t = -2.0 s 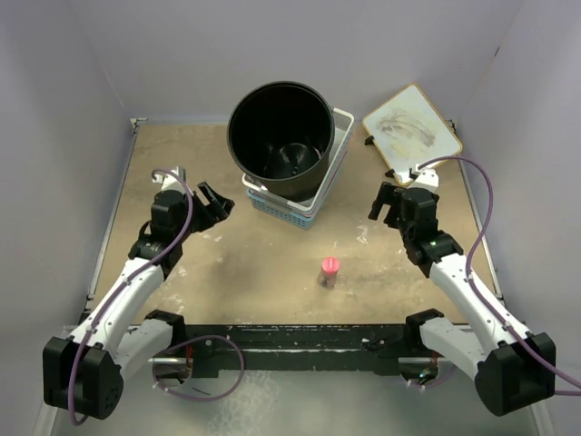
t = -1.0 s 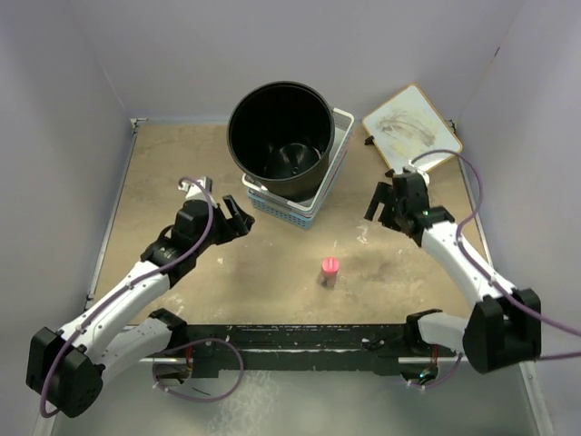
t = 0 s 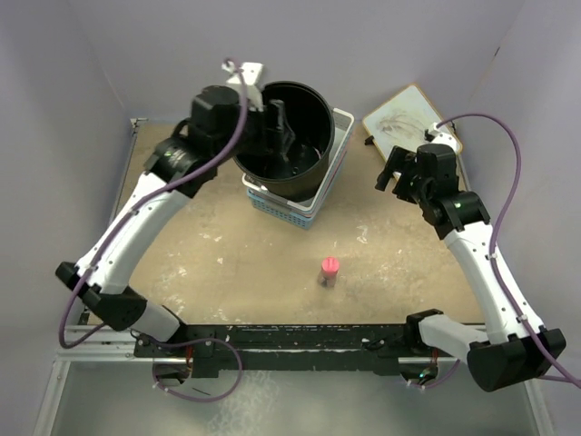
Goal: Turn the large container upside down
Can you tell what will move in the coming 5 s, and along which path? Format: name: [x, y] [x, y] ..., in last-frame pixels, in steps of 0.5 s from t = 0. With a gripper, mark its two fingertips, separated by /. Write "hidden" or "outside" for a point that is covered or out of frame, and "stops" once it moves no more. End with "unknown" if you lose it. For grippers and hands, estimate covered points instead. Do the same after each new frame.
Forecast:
large black bucket: [281, 141] [281, 141] [247, 119] [212, 96] [121, 126] [106, 140] [136, 138] [164, 147] [172, 152] [183, 155] [197, 155]
white perforated basket: [299, 155] [299, 155] [299, 155] [299, 155] [299, 155] [299, 155] [299, 155] [299, 155] [315, 162] [337, 164] [337, 164]
blue perforated basket: [298, 161] [298, 161] [298, 161] [298, 161] [298, 161] [298, 161] [298, 161] [298, 161] [315, 167] [336, 169] [336, 169]
pink perforated basket: [298, 163] [298, 163] [298, 163] [298, 163] [298, 163] [298, 163] [298, 163] [298, 163] [315, 169] [336, 172] [336, 172]
blue perforated basket: [297, 170] [297, 170] [297, 170] [297, 170] [297, 170] [297, 170] [297, 170] [297, 170] [314, 175] [335, 177] [335, 177]
robot's left gripper: [267, 130]/[294, 135] [311, 148]/[333, 159] [325, 154]/[327, 155] [238, 94]/[240, 95] [146, 100]/[149, 99] [156, 113]/[158, 113] [174, 117]/[176, 116] [199, 129]/[201, 128] [203, 135]/[204, 134] [217, 135]/[219, 134] [199, 128]/[200, 127]
robot's right gripper: [380, 177]/[413, 188] [380, 182]/[413, 194] [379, 184]/[411, 195] [379, 184]/[411, 195] [352, 180]/[380, 183] [288, 174]/[299, 169] [299, 186]/[320, 180] [317, 160]/[343, 163] [355, 173]/[379, 175] [345, 158]/[379, 158] [297, 161]/[324, 157]

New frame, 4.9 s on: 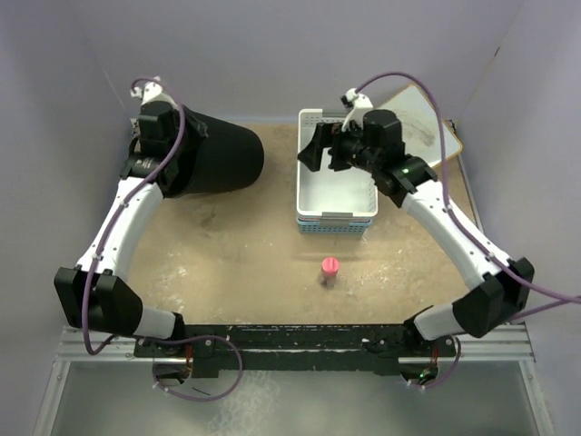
large black bucket: [198, 153] [194, 177] [192, 182] [195, 186] [196, 186] [196, 187] [193, 194] [193, 196] [192, 193] [198, 183] [203, 177]
robot's left gripper: [203, 127]/[205, 126] [178, 183]/[192, 171] [169, 208]/[186, 195] [161, 223]/[184, 208] [163, 226]/[184, 213] [163, 224]/[184, 212] [142, 201]/[160, 190] [148, 207]/[159, 200] [160, 204]/[163, 202] [162, 205]/[165, 204] [167, 206]/[171, 204]
robot's right gripper: [300, 155]/[328, 151] [292, 174]/[319, 169] [236, 164]/[264, 150] [213, 174]/[239, 159] [226, 148]/[253, 140] [226, 149]/[250, 145] [224, 167]/[244, 164] [224, 170]/[243, 168] [225, 171]/[243, 169] [232, 163]/[249, 160] [237, 155]/[254, 149]

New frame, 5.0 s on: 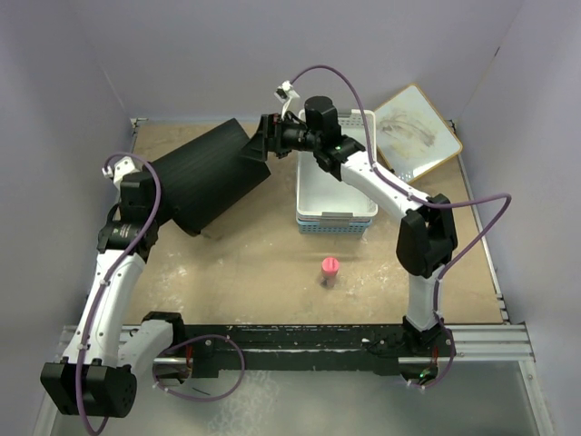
large black bucket: [203, 176] [227, 172] [238, 185] [236, 183] [236, 183] [236, 182] [234, 180] [205, 150] [196, 136] stops
white perforated basket: [337, 164] [337, 164] [337, 164] [337, 164] [337, 164] [337, 164] [337, 164] [337, 164] [337, 164] [335, 161] [331, 153]
blue perforated basket: [336, 169] [336, 169] [336, 169] [336, 169] [336, 169] [336, 169] [336, 169] [336, 169] [336, 169] [333, 166] [326, 159]
pink perforated basket: [336, 172] [336, 172] [336, 172] [336, 172] [336, 172] [336, 172] [336, 172] [336, 172] [336, 172] [332, 169] [325, 164]
blue perforated basket: [335, 177] [335, 177] [335, 177] [335, 177] [335, 177] [335, 177] [335, 177] [335, 177] [335, 177] [331, 176] [323, 174]
robot's left gripper: [168, 206]/[171, 204] [177, 210]/[180, 208] [189, 205]/[190, 204] [179, 198]/[191, 191] [193, 219]/[211, 215] [248, 225]/[269, 228] [255, 202]/[279, 204] [220, 173]/[241, 168] [212, 162]/[234, 157] [201, 191]/[225, 187] [193, 201]/[219, 198]
robot's right gripper: [237, 155]/[253, 149] [235, 154]/[249, 143] [214, 188]/[224, 175] [228, 174]/[248, 157] [336, 176]/[371, 172] [344, 171]/[379, 174] [348, 173]/[383, 176] [339, 180]/[373, 182] [332, 190]/[365, 188] [284, 183]/[312, 177] [298, 177]/[298, 177]

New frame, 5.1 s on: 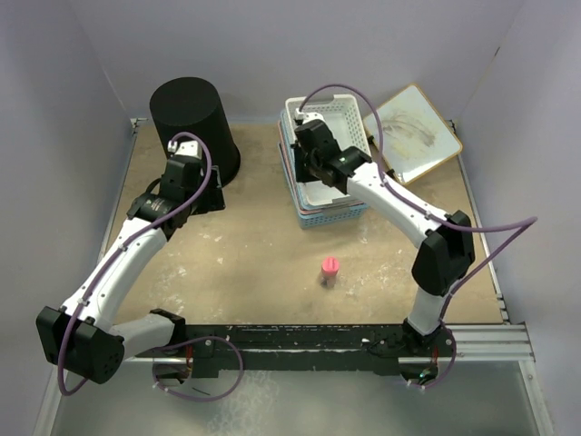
white perforated basket: [330, 151] [319, 137] [299, 135] [295, 148] [270, 172] [227, 204] [204, 226] [198, 239] [201, 238] [202, 237] [208, 233]
robot's left gripper: [192, 202]/[220, 198] [191, 203]/[225, 198] [181, 188]/[217, 181] [168, 167]/[206, 161] [154, 164]/[195, 164] [89, 178]/[132, 161] [105, 166]/[149, 152] [133, 173]/[175, 165] [138, 188]/[179, 178] [142, 252]/[178, 234] [184, 249]/[212, 232]
robot's right gripper: [299, 172]/[299, 172] [308, 152]/[308, 152] [293, 159]/[293, 159] [298, 179]/[298, 179] [300, 180]/[300, 180] [244, 218]/[244, 218] [200, 240]/[200, 240] [218, 225]/[232, 226] [244, 231]/[265, 227] [217, 226]/[240, 214] [223, 226]/[233, 222]

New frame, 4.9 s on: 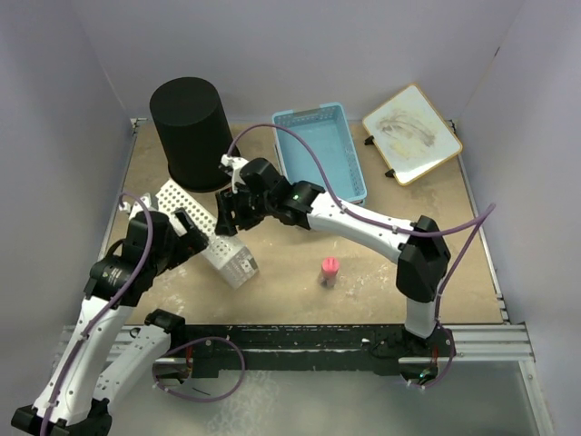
white perforated basket: [206, 233] [216, 229] [199, 239] [187, 249] [194, 242] [196, 240] [196, 240] [193, 242] [171, 253] stops
blue perforated basket: [319, 159] [319, 159] [319, 159] [319, 159] [319, 159] [319, 159] [319, 159] [319, 159] [318, 159] [317, 158] [316, 147]
robot's left gripper: [177, 254]/[207, 237] [192, 229]/[219, 213] [165, 204]/[197, 187] [148, 204]/[183, 185] [157, 209]/[191, 193] [170, 223]/[205, 210] [234, 205]/[266, 201] [245, 225]/[275, 219] [214, 235]/[243, 225] [213, 217]/[242, 205] [213, 221]/[243, 209]
robot's right gripper: [218, 230]/[234, 222] [234, 225]/[234, 225] [201, 231]/[201, 231] [197, 223]/[197, 223] [236, 217]/[244, 220] [255, 202]/[278, 199] [322, 194]/[354, 189] [311, 207]/[340, 199] [298, 209]/[327, 199] [280, 193]/[290, 189] [297, 179]/[297, 179]

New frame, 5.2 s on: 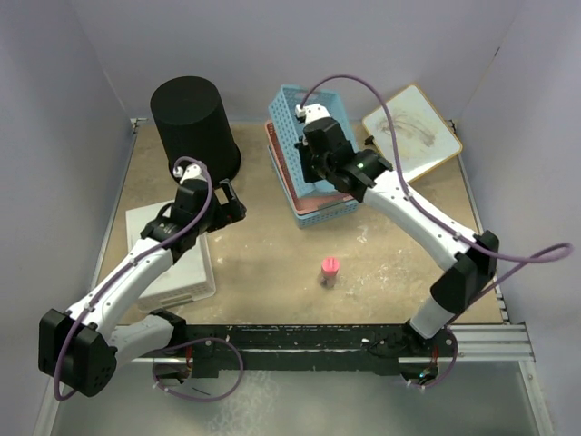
blue perforated basket: [316, 141] [365, 131] [410, 144] [409, 161] [355, 175] [275, 199] [239, 214] [261, 214] [265, 219] [256, 231] [256, 231]
pink perforated basket: [313, 161] [313, 161] [316, 152] [320, 135] [320, 129] stops
blue perforated basket: [315, 173] [315, 173] [318, 165] [322, 148] [321, 142] stops
robot's left gripper: [215, 219]/[244, 208] [255, 217]/[283, 213] [295, 223]/[322, 222] [310, 184]/[335, 179] [271, 165]/[301, 164] [187, 146]/[223, 137] [181, 151]/[219, 142] [192, 153]/[229, 145] [205, 157]/[240, 151] [223, 169]/[256, 165] [268, 213]/[299, 213]
robot's right gripper: [306, 166]/[306, 166] [345, 159]/[345, 159] [382, 171]/[383, 171] [390, 193]/[391, 193] [349, 196]/[350, 196] [275, 205]/[275, 205] [248, 232]/[248, 232] [285, 219]/[286, 219] [309, 234]/[313, 236] [320, 238]/[334, 242] [290, 149]/[313, 145]

